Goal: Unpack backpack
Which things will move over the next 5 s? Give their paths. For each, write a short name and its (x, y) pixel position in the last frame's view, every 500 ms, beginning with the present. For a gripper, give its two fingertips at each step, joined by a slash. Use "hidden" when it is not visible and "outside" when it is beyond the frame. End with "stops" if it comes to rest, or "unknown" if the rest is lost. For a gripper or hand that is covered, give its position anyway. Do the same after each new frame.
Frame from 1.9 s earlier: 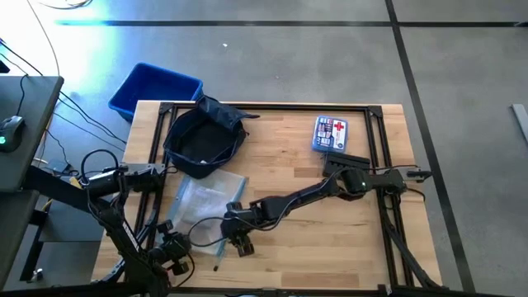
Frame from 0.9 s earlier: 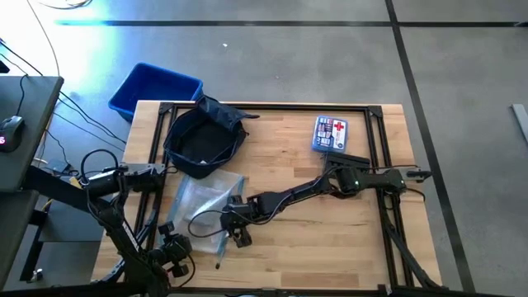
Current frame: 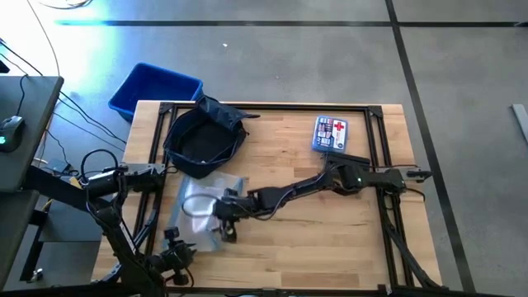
pink square packet: hidden hidden hidden hidden hidden hidden (247, 201) (235, 212) hidden hidden hidden
robot's left gripper: (196, 244)/(197, 248) (206, 241)/(207, 245) (208, 253)/(209, 258) (207, 254)/(208, 258) (209, 257)/(209, 261) (216, 250)/(216, 255) stops
robot's right gripper: (213, 229)/(214, 213) (212, 207)/(218, 195) (201, 211)/(207, 195) (205, 219)/(210, 201) (226, 219)/(231, 200) (261, 199)/(268, 182) (284, 182)/(292, 168) (239, 211)/(246, 198) (228, 224)/(232, 208) (235, 237)/(234, 220) (232, 234)/(230, 218)

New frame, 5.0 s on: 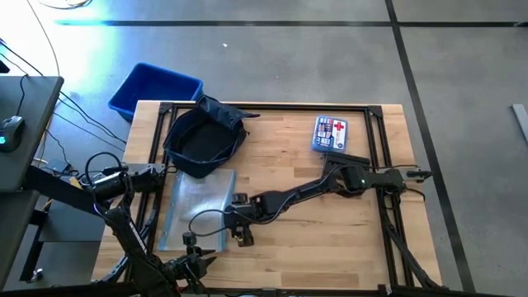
robot's right gripper: (232, 234)/(230, 218) (233, 225)/(232, 209) (237, 231)/(234, 216) (234, 225)/(233, 209) (242, 239)/(237, 223) (237, 238)/(233, 222) (237, 232)/(231, 211) (243, 226)/(237, 207) (246, 223)/(243, 214) (245, 227)/(241, 216) (243, 222)/(237, 204)

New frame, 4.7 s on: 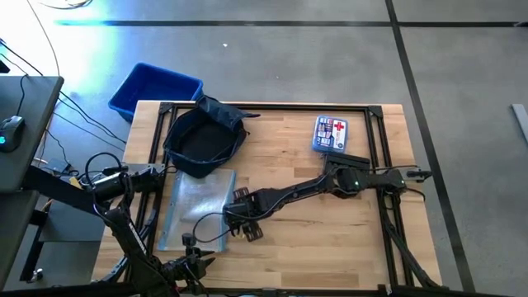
clear plastic zipper pouch: (198, 210) (198, 210) (198, 210) (198, 210) (198, 210) (198, 210) (198, 210) (201, 210) (214, 215) (227, 219) (231, 222)
dark blue fabric backpack: (205, 137) (205, 137) (205, 137) (205, 137) (205, 137) (205, 137) (205, 137) (206, 137) (212, 140) (217, 143) (219, 144)
robot's left gripper: (215, 252)/(215, 257) (215, 252)/(215, 257) (215, 252)/(215, 257) (215, 252)/(215, 257) (215, 252)/(215, 257) (209, 248)/(210, 253) (189, 236)/(191, 240) (176, 221)/(179, 224) (203, 224)/(205, 228) (223, 244)/(223, 245) (208, 248)/(208, 248)
robot's right gripper: (243, 225)/(238, 210) (242, 223)/(236, 205) (248, 229)/(242, 210) (240, 230)/(235, 211) (246, 229)/(243, 214) (251, 226)/(249, 211) (228, 232)/(229, 217) (226, 235)/(227, 220) (246, 240)/(247, 224) (258, 261)/(258, 244) (256, 268)/(255, 251)

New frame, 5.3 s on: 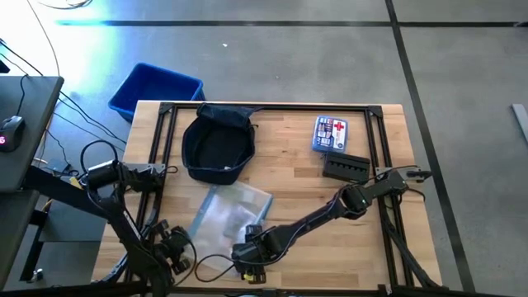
clear plastic zipper pouch: (229, 224) (234, 220) (241, 223) (234, 215) (229, 218) (225, 218) (218, 218) (210, 218) (209, 218) stops
dark blue fabric backpack: (219, 144) (219, 144) (220, 144) (212, 142) (210, 142) (209, 142) (209, 141) (208, 140) stops
slim purple packet: hidden hidden hidden (267, 196) (276, 199) stops
robot's left gripper: (183, 241)/(183, 241) (198, 237)/(198, 237) (210, 241)/(210, 241) (212, 242)/(212, 242) (211, 240)/(211, 240) (202, 235)/(202, 235) (206, 237)/(206, 237) (207, 239)/(207, 239) stops
robot's right gripper: (247, 267)/(247, 249) (251, 262)/(251, 245) (245, 263)/(243, 246) (243, 244)/(246, 228) (226, 253)/(227, 236) (229, 243)/(232, 228) (217, 245)/(220, 227) (209, 253)/(211, 232) (247, 236)/(251, 216) (223, 225)/(229, 212) (239, 238)/(243, 224)

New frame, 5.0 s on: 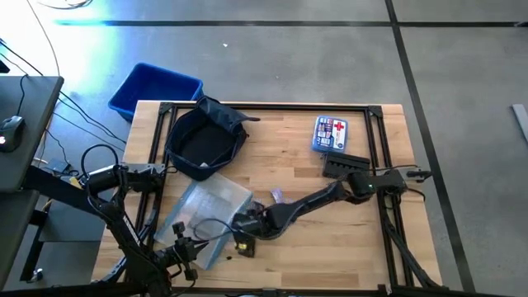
slim purple packet: (279, 200) (279, 199) (253, 220) hidden hidden hidden hidden hidden hidden hidden hidden
robot's left gripper: (209, 242)/(209, 242) (209, 245)/(209, 245) (210, 245)/(210, 245) (212, 246)/(212, 246) (213, 246)/(213, 246) (214, 246)/(214, 246) (213, 247)/(213, 247) (206, 260)/(206, 260) (205, 269)/(205, 271) (210, 269)/(209, 271) (216, 263)/(216, 266)
robot's right gripper: (239, 238)/(243, 224) (279, 217)/(285, 206) (274, 219)/(275, 218) (239, 252)/(239, 252) (231, 239)/(231, 239) (216, 214)/(216, 213) (217, 222)/(220, 209) (243, 235)/(245, 222) (252, 226)/(254, 217) (248, 218)/(249, 215) (229, 237)/(229, 237)

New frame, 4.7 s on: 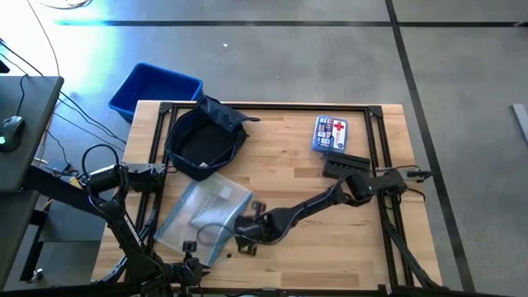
robot's left gripper: (210, 269)/(210, 271) (220, 259)/(220, 261) (222, 257)/(222, 259) (222, 259)/(222, 261) (223, 266)/(222, 269) (213, 282)/(212, 284) (204, 277)/(203, 279) (211, 282)/(208, 286) (214, 267)/(208, 274) (214, 254)/(209, 262) (213, 244)/(212, 248)
robot's right gripper: (243, 228)/(243, 227) (225, 224)/(225, 224) (212, 209)/(213, 207) (209, 211)/(212, 201) (215, 215)/(219, 202) (246, 227)/(247, 217) (257, 244)/(258, 235) (255, 238)/(257, 229) stops

